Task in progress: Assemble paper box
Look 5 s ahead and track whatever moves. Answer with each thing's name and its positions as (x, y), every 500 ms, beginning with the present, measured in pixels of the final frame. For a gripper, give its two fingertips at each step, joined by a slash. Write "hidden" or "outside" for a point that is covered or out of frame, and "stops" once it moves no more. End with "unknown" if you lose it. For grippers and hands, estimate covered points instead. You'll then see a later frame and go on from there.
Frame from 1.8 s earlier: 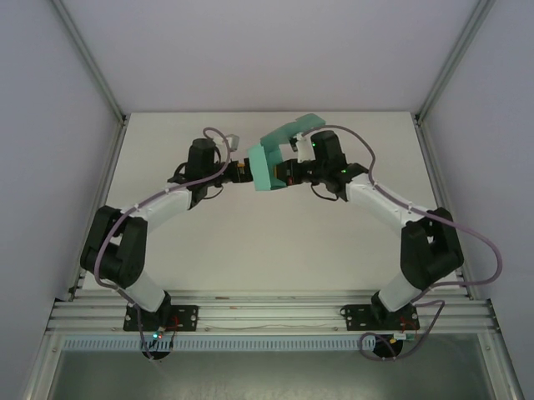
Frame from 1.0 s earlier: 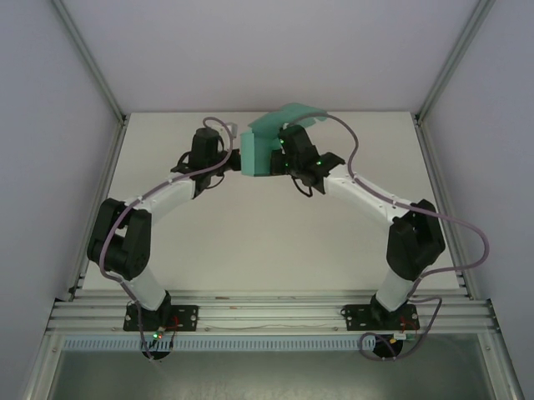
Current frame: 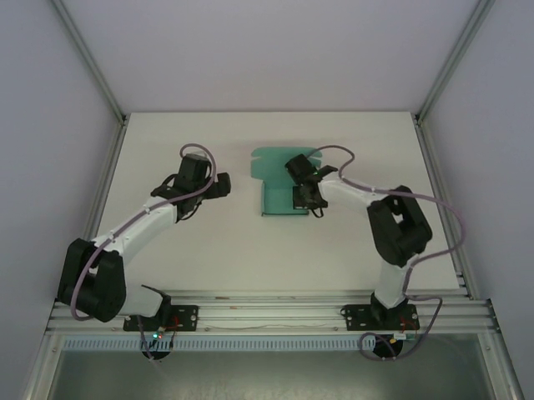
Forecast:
teal paper box: (285, 182) (290, 185) (291, 185) (291, 185) (292, 184) (291, 181) (290, 178) (297, 175) (289, 181) stops
robot's left gripper: (190, 181)/(218, 172) (186, 181)/(215, 172) (187, 182)/(216, 173) (193, 185)/(221, 177) (198, 184)/(226, 177) (198, 183)/(226, 177) (198, 183)/(226, 177) (197, 182)/(225, 175) (198, 182)/(226, 175) (203, 176)/(231, 170) (230, 148)/(256, 153)
robot's right gripper: (301, 204)/(302, 203) (300, 207)/(306, 205) (296, 200)/(311, 196) (306, 195)/(315, 193) (307, 197)/(307, 197) (305, 197)/(307, 197) (307, 200)/(308, 200) (313, 200)/(314, 200) (306, 206)/(311, 204) (288, 199)/(307, 195) (304, 173)/(327, 161)

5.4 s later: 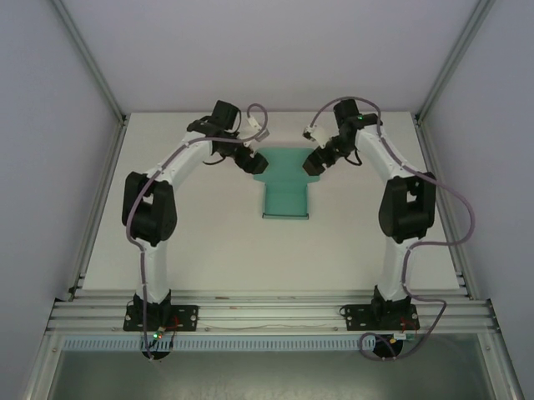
robot's left gripper: (249, 149)/(265, 161) (256, 161)/(257, 162) (260, 159)/(260, 160) (236, 158)/(259, 172) (203, 176)/(231, 178) (203, 180)/(232, 180) (205, 181)/(233, 181) (205, 181)/(233, 181) (203, 179)/(232, 179) (202, 179)/(230, 179) (202, 175)/(231, 175)
robot's right gripper: (303, 170)/(309, 155) (307, 169)/(308, 167) (310, 169)/(311, 167) (315, 172)/(334, 160) (308, 201)/(318, 200) (305, 205)/(308, 205) (304, 202)/(305, 201) (305, 205)/(307, 204) (310, 206)/(311, 205) (315, 206)/(317, 205) (299, 203)/(310, 199)

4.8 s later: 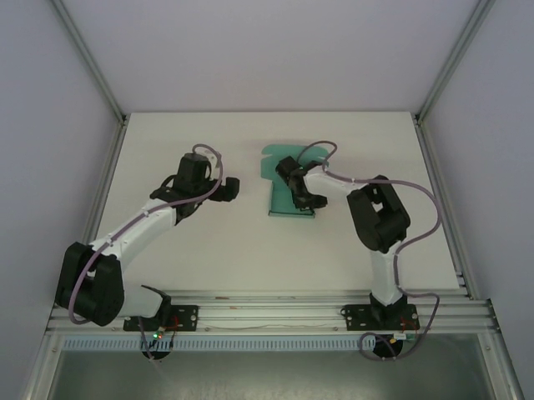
teal paper box: (294, 182) (294, 182) (294, 182) (294, 182) (294, 182) (294, 182) (294, 182) (298, 181) (299, 178) (299, 179) (287, 166)
robot's left gripper: (201, 175)/(230, 174) (208, 169)/(236, 170) (242, 143)/(265, 154) (255, 155)/(265, 164) (260, 155)/(267, 162) (217, 164)/(242, 174) (203, 176)/(231, 175) (203, 177)/(231, 176) (204, 179)/(232, 176) (204, 180)/(231, 176) (228, 163)/(250, 159)
robot's right gripper: (305, 207)/(313, 204) (300, 187)/(321, 181) (310, 165)/(324, 149) (312, 166)/(318, 155) (313, 168)/(318, 158) (325, 169)/(347, 160) (309, 198)/(318, 198) (305, 203)/(308, 203) (309, 202)/(310, 202) (313, 200)/(314, 200) (285, 153)/(286, 152)

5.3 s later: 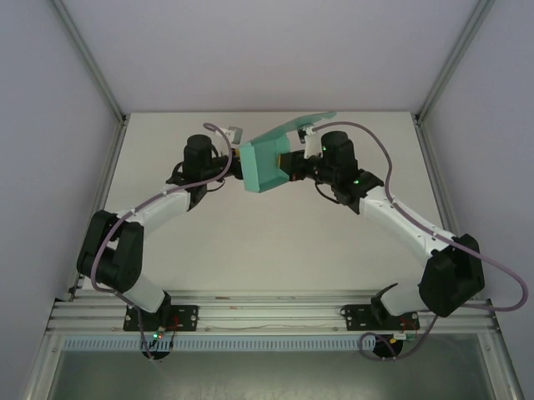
teal paper box: (278, 155) (280, 149) (279, 142) (287, 149) (301, 165) (294, 183) (292, 188) stops
robot's left gripper: (252, 150)/(269, 150) (257, 147)/(273, 148) (245, 144)/(267, 144) (245, 154)/(268, 158) (205, 179)/(233, 177) (196, 184)/(224, 180) (200, 183)/(228, 179) (224, 156)/(251, 159) (251, 149)/(270, 163) (258, 156)/(266, 163) (261, 162)/(265, 166)
robot's right gripper: (275, 160)/(276, 159) (272, 157)/(273, 156) (273, 149)/(274, 149) (290, 159)/(292, 159) (309, 184)/(311, 184) (309, 211)/(311, 210) (300, 207)/(315, 201) (306, 178)/(332, 164) (311, 169)/(320, 152) (312, 170)/(314, 164) (313, 168)/(313, 167)

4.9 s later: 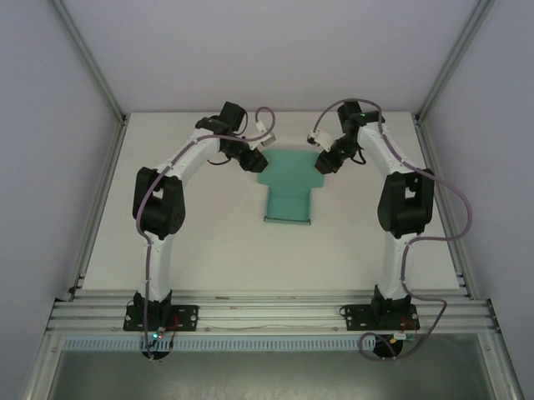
teal paper box: (290, 186) (290, 182) (290, 177) (290, 172) (286, 173) (284, 179) (281, 179) (281, 190) (281, 192) (279, 194) (277, 196)
robot's left gripper: (261, 159)/(266, 163) (263, 163)/(264, 164) (265, 154)/(265, 154) (267, 146)/(267, 145) (266, 147)/(266, 147) (265, 158)/(265, 158) (264, 167)/(265, 166) (265, 177)/(266, 177) (242, 189)/(268, 182) (243, 160)/(266, 147) (251, 186)/(267, 178)
robot's right gripper: (313, 168)/(313, 165) (313, 168)/(313, 167) (311, 163)/(311, 163) (308, 155)/(309, 155) (302, 160)/(302, 160) (301, 169)/(301, 169) (300, 171)/(300, 171) (303, 183)/(303, 183) (300, 186)/(300, 186) (296, 186)/(297, 186) (293, 203)/(298, 200)

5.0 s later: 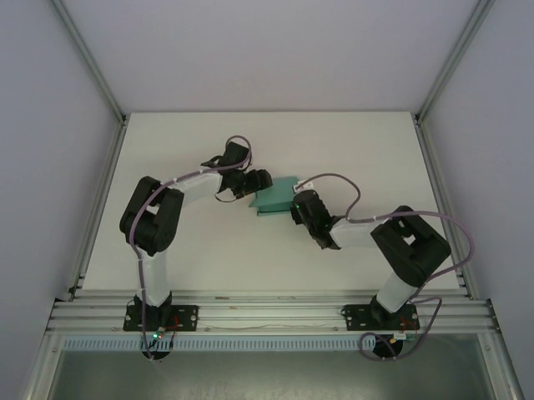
teal paper box: (277, 196) (278, 201) (279, 202) (278, 203) (274, 198) (270, 193) (281, 194) (284, 195) (284, 195) (284, 196) (284, 208)
robot's left gripper: (251, 186)/(267, 178) (254, 188)/(266, 181) (256, 188)/(264, 183) (257, 185)/(260, 184) (252, 184)/(253, 183) (242, 184)/(256, 174) (257, 148)/(278, 167) (264, 175)/(274, 204) (263, 178)/(269, 195) (262, 183)/(267, 195) (263, 204)/(266, 216)
robot's right gripper: (293, 203)/(298, 200) (290, 219)/(301, 209) (294, 203)/(320, 193) (293, 198)/(318, 200) (280, 196)/(292, 201) (279, 188)/(285, 193) (293, 175)/(298, 185) (291, 186)/(296, 197) (293, 186)/(298, 197) (301, 169)/(313, 197) (339, 154)/(366, 156)

